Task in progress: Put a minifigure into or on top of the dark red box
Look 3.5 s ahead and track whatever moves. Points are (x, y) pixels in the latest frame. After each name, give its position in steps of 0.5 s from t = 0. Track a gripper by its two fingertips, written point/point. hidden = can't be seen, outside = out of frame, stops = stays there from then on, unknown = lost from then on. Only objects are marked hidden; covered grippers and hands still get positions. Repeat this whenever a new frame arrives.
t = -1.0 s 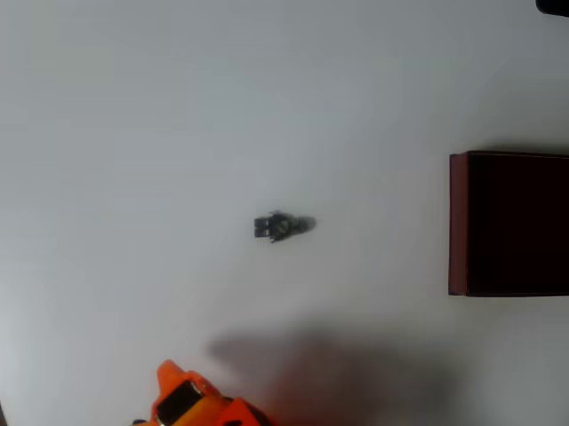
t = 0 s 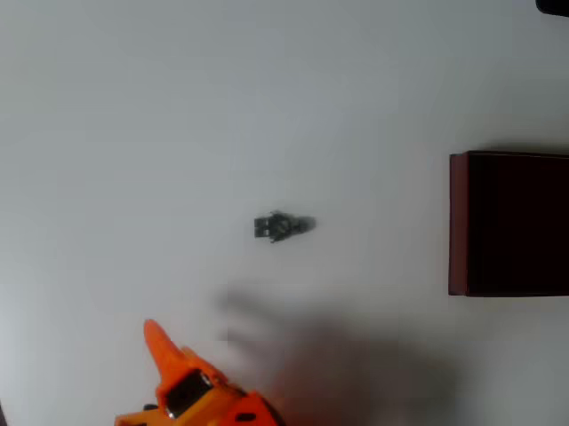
orange robot gripper: (149, 321)/(187, 379) (198, 273)/(223, 331) (247, 225)/(259, 283) (287, 188)/(289, 244) (290, 198)/(291, 242) (293, 208)/(294, 239) (327, 215)/(327, 237) (489, 211)/(481, 231)

